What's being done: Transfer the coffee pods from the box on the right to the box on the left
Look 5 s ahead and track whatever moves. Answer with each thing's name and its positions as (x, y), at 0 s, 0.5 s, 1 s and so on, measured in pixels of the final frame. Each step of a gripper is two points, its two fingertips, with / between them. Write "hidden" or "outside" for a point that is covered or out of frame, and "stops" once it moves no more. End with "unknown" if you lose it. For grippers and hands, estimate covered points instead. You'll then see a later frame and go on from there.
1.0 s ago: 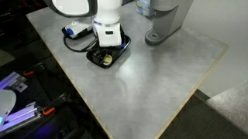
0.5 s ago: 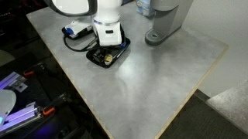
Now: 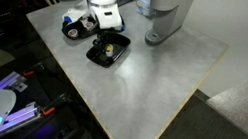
yellow-lidded coffee pod: (109, 50) (108, 34) (98, 17) (89, 18) (79, 19) (71, 22) (69, 26) stops
black robot gripper: (105, 52)/(109, 47) (104, 35)/(107, 31) (95, 18)/(96, 14) (86, 19)/(88, 15) (77, 20)/(79, 16) (70, 22)/(72, 18) (68, 26)/(70, 23) (67, 26)/(70, 23) (66, 24)/(73, 21) (70, 16)/(77, 18) (71, 5)/(74, 5)

